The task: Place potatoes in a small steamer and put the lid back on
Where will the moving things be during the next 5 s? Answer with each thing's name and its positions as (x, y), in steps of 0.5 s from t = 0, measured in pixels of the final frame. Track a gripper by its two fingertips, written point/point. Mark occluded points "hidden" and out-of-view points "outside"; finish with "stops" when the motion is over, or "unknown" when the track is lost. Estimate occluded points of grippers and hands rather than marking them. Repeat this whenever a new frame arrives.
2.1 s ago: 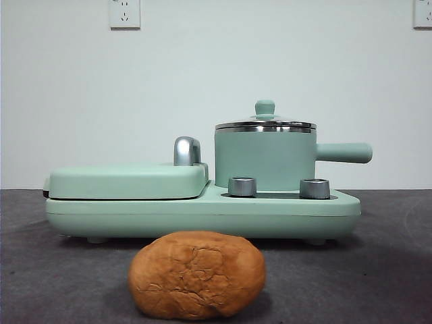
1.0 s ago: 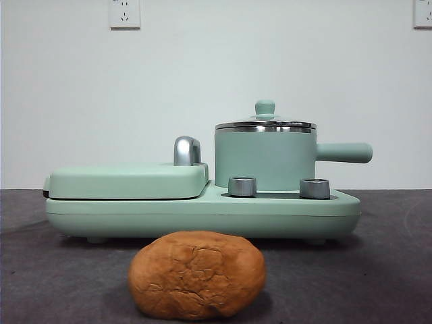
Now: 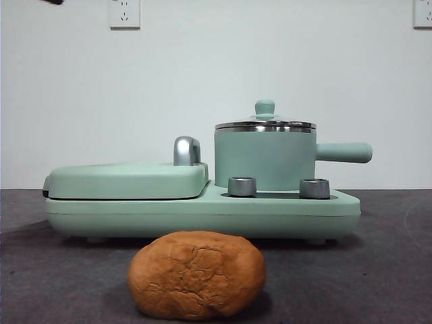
glass lid with green knob: (265, 119) (265, 119) (265, 119) (265, 119) (265, 119) (265, 119) (265, 119) (265, 119) (265, 119) (262, 105) (243, 55)
left gripper: outside outside outside outside (215, 50)/(241, 40) (248, 81)/(273, 74) (258, 96)/(283, 89) (256, 110)/(279, 105) (258, 112)/(278, 109) (255, 95)/(275, 92) (235, 42)/(257, 37)
right gripper: outside (431, 20)/(428, 34) (430, 13)/(425, 29) (406, 0)/(416, 16) (398, 0)/(411, 11) stops

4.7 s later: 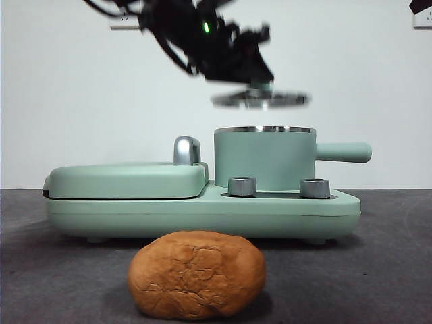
glass lid with green knob: (261, 95) (232, 31) (166, 23) (97, 21) (41, 22) (26, 27) (24, 30) stops
brown potato: (197, 275) (197, 275) (197, 275) (197, 275) (197, 275) (197, 275) (197, 275) (197, 275) (254, 194) (311, 105) (315, 61)
left gripper: (253, 84)/(273, 80) (224, 16)/(246, 11) (160, 7)/(183, 5) (93, 0)/(116, 0) outside outside outside outside outside outside outside
right gripper: (398, 0)/(412, 11) (398, 0)/(412, 11) (396, 0)/(411, 7) (393, 1)/(412, 10) (331, 42)/(346, 59) (261, 126)/(279, 135) (196, 202)/(220, 195) (189, 290)/(217, 260) (250, 216)/(281, 196) (305, 113)/(339, 114) (305, 64)/(340, 72)

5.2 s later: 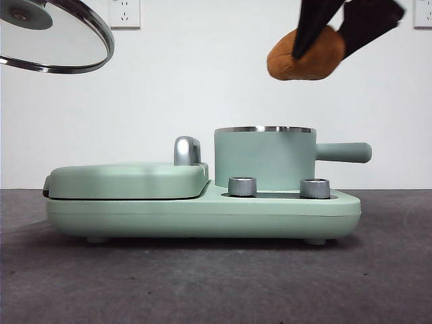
glass lid with green knob: (24, 30) (24, 30) (24, 29) (22, 28) (26, 25) (26, 25) (55, 28) (98, 25) (159, 22) (218, 57) (252, 87)
brown potato: (306, 54) (271, 76) hidden hidden hidden hidden hidden hidden hidden hidden hidden
left gripper: outside outside outside outside outside outside (57, 0)/(86, 0) (93, 1)/(120, 0) (151, 8)/(175, 7) (208, 43)/(231, 37) (244, 76)/(265, 71)
right gripper: (296, 57)/(331, 63) (261, 83)/(293, 85) (258, 128)/(286, 131) (258, 150)/(284, 154) (254, 148)/(285, 155) (265, 94)/(297, 100) outside outside outside outside outside

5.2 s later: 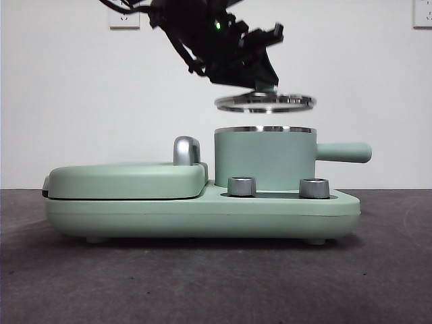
glass lid with green knob: (265, 99) (266, 110) (266, 117) stops
left gripper: (258, 88)/(278, 83) (260, 100)/(280, 96) (259, 109)/(279, 105) (259, 111)/(278, 107) (261, 112)/(280, 109) (259, 112)/(283, 109) (249, 103)/(279, 97) (213, 59)/(240, 45) (162, 41)/(189, 25) (101, 35)/(131, 14) (38, 33)/(63, 8)

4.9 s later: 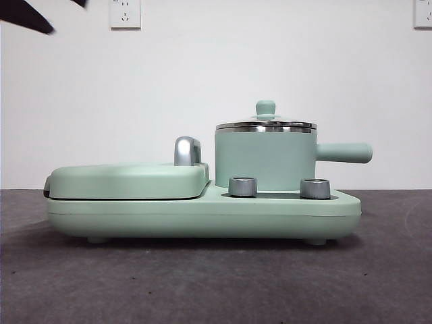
left gripper: (53, 32)/(86, 6) (0, 37)/(8, 11) outside outside outside outside outside outside outside outside outside

